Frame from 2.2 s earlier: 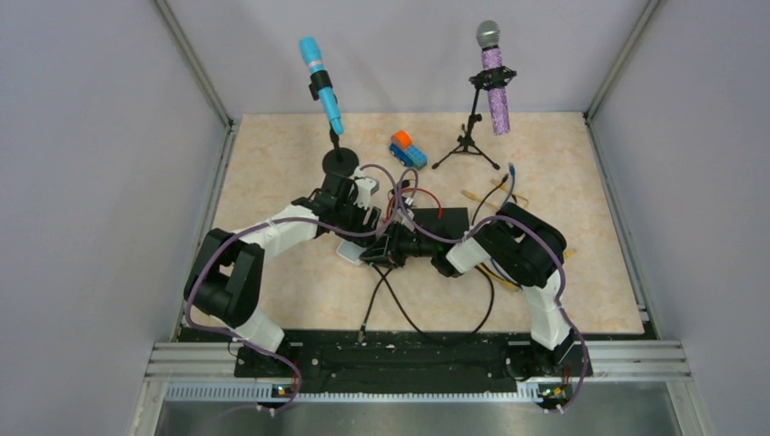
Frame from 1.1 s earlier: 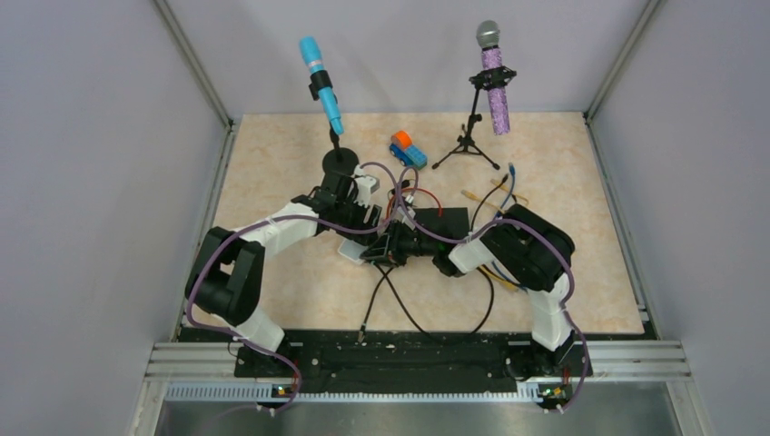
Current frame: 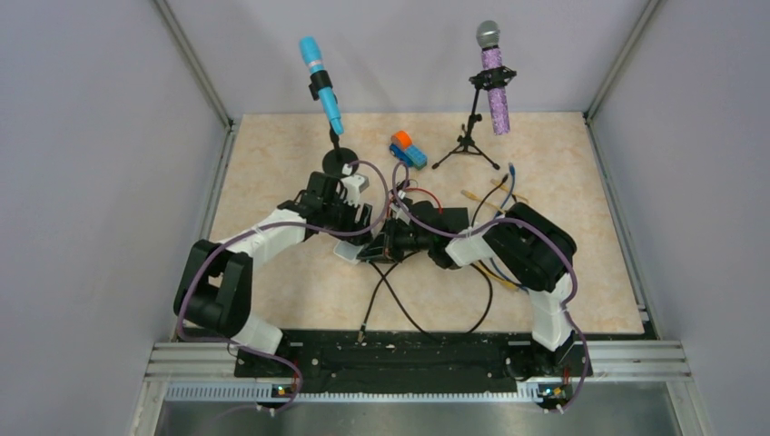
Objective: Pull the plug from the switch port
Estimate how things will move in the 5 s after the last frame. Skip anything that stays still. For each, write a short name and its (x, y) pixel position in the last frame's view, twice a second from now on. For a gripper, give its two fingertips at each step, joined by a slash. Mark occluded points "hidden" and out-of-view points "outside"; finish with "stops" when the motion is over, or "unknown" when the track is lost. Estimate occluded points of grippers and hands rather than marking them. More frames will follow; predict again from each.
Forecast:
small white network switch: (351, 247) (354, 246) (357, 244) (363, 244) (370, 246) (349, 244) (324, 238) (332, 241) stops
black ethernet cable with plug: (426, 295) (427, 295) (427, 295) (428, 295) (429, 295) (421, 293) (409, 290) stops
robot's left gripper: (349, 229)/(369, 237) (350, 227)/(370, 236) (353, 222)/(373, 231) (359, 221)/(379, 229) (361, 225)/(382, 233) (317, 223)/(339, 233) (323, 227)/(344, 239) (328, 226)/(354, 238) (288, 190)/(323, 187) (317, 217)/(345, 228) (324, 237)/(349, 253)
robot's right gripper: (361, 257)/(361, 257) (364, 256)/(365, 256) (367, 249)/(367, 250) (381, 249)/(381, 249) (383, 250)/(383, 251) (393, 257)/(393, 257) (384, 256)/(389, 259) stops

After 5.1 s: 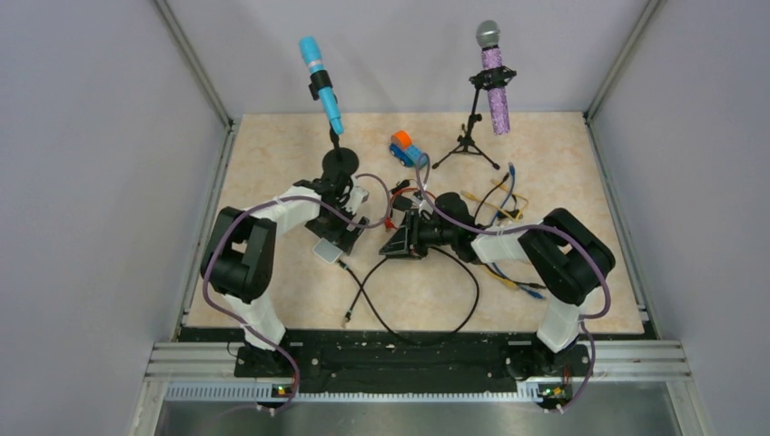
small white network switch: (333, 245) (337, 245) (346, 244) (349, 240) (347, 241) (347, 242) (352, 240) (343, 233) (312, 224) (321, 230) (332, 232)
black ethernet cable with plug: (410, 294) (414, 293) (422, 292) (426, 291) (425, 291) (425, 291) (426, 291) (418, 289) (401, 285) (402, 289) (415, 288)
robot's left gripper: (323, 236)/(348, 252) (328, 237)/(347, 250) (340, 236)/(361, 243) (344, 230)/(366, 236) (342, 231)/(363, 239) (342, 232)/(363, 240) (343, 233)/(364, 239) (353, 225)/(374, 231) (330, 214)/(351, 224) (311, 216)/(332, 229) (328, 219)/(349, 230)
robot's right gripper: (381, 252)/(386, 255) (380, 253)/(385, 257) (359, 259)/(367, 265) (354, 251)/(359, 256) (354, 251)/(358, 256) (355, 253)/(356, 253) (360, 254)/(361, 254) (375, 248)/(376, 248) (386, 259)/(386, 259) (374, 251)/(380, 257) (346, 260)/(351, 264)

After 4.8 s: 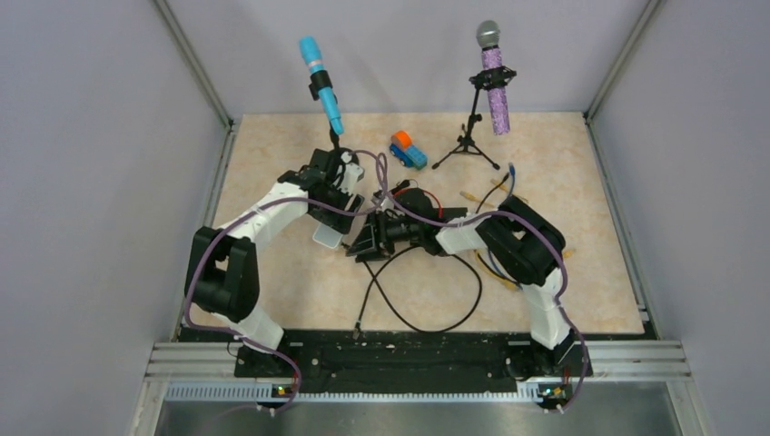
small white network switch: (331, 231) (334, 232) (346, 239) (358, 240) (360, 235) (329, 235) (339, 245) (348, 246) (350, 246) (351, 246) (359, 246)
black ethernet cable with plug: (414, 288) (417, 289) (423, 291) (426, 292) (429, 290) (411, 289) (418, 291) (426, 291) stops
robot's left gripper: (325, 218)/(347, 230) (330, 220)/(352, 231) (339, 224)/(360, 234) (350, 223)/(370, 234) (353, 217)/(372, 229) (310, 215)/(332, 227) (334, 230)/(356, 242) (341, 231)/(363, 240) (342, 231)/(364, 240) (341, 229)/(363, 239) (350, 229)/(371, 240)
robot's right gripper: (348, 254)/(356, 259) (348, 262)/(348, 262) (361, 264)/(361, 264) (370, 263)/(370, 263) (380, 259)/(380, 259) (380, 260)/(383, 261) (359, 250)/(368, 254) (357, 257)/(361, 258) (356, 257)/(360, 259) (358, 257)/(359, 258) (368, 257)/(369, 257)

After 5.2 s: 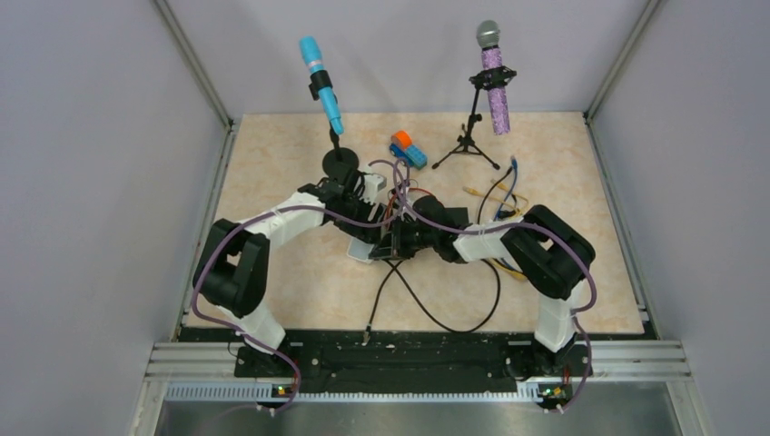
small white network switch: (363, 246) (371, 245) (379, 245) (366, 238) (330, 236) (343, 240) (351, 246) (351, 246) (353, 248) (358, 251) (361, 253)
black ethernet cable with plug: (432, 291) (433, 292) (434, 293) (428, 290) (409, 291) (419, 291) (425, 293) (426, 293) (427, 293) (431, 292) (434, 291)
robot's left gripper: (355, 229)/(375, 239) (356, 233)/(376, 240) (366, 224)/(386, 237) (336, 212)/(355, 228) (321, 217)/(341, 231) (343, 223)/(364, 234) (345, 225)/(366, 236) (345, 226)/(366, 236) (345, 226)/(365, 237) (346, 225)/(365, 236) (314, 217)/(326, 222)
robot's right gripper: (373, 256)/(373, 257) (376, 259)/(377, 259) (386, 255)/(387, 256) (397, 265)/(397, 265) (388, 256)/(392, 259) (356, 248)/(362, 253) (355, 258)/(358, 259) (354, 260)/(359, 261) (357, 262)/(357, 262) (376, 262)/(377, 263) (382, 263)/(383, 263)

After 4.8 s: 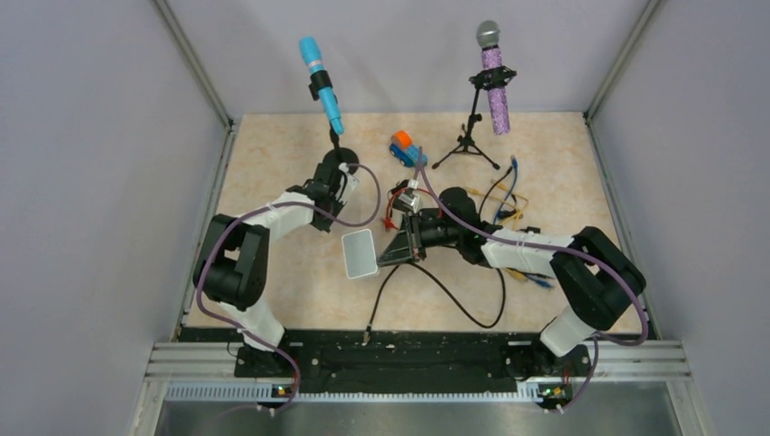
small white network switch: (360, 254) (363, 252) (361, 251) (357, 249) (358, 251) (363, 249) (369, 244) (371, 240) (372, 238) (311, 215) (336, 226)
black ethernet cable with plug: (434, 291) (434, 291) (434, 291) (433, 291) (433, 292) (433, 293) (433, 293) (433, 293) (433, 293) (402, 277) (413, 287)
robot's left gripper: (319, 223)/(319, 223) (320, 209)/(350, 212) (351, 247)/(380, 241) (342, 249)/(372, 243) (353, 251)/(376, 247) (355, 241)/(378, 242) (361, 233)/(384, 238) (364, 225)/(386, 232) (366, 225)/(387, 234) (300, 205)/(325, 210) (334, 211)/(357, 222)
robot's right gripper: (380, 262)/(380, 262) (379, 261)/(379, 261) (373, 261)/(373, 261) (370, 256)/(370, 257) (371, 260)/(371, 260) (375, 258)/(376, 258) (381, 255)/(382, 255) (382, 251)/(382, 252) (383, 255)/(384, 255) (398, 296)/(398, 296) (376, 251)/(384, 257)

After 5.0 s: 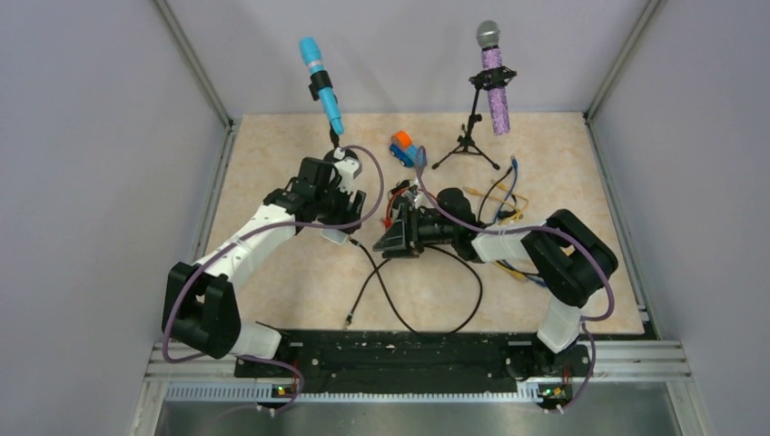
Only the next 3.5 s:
small white network switch: (338, 228) (349, 234) (350, 234) (355, 235) (332, 223) (327, 235) (331, 243) (334, 245)
black ethernet cable with plug: (414, 288) (426, 289) (427, 289) (429, 290) (435, 296) (436, 293) stops
robot's left gripper: (336, 213)/(358, 223) (347, 221)/(370, 228) (347, 221)/(370, 228) (352, 221)/(373, 229) (314, 201)/(337, 212) (323, 224)/(345, 234) (321, 235)/(350, 243) (312, 210)/(344, 212)
robot's right gripper: (375, 248)/(382, 254) (357, 249)/(361, 251) (358, 251)/(359, 251) (363, 254)/(364, 254) (383, 276)/(384, 277) (382, 258)/(383, 259) (366, 229)/(375, 232) (377, 215)/(397, 215)

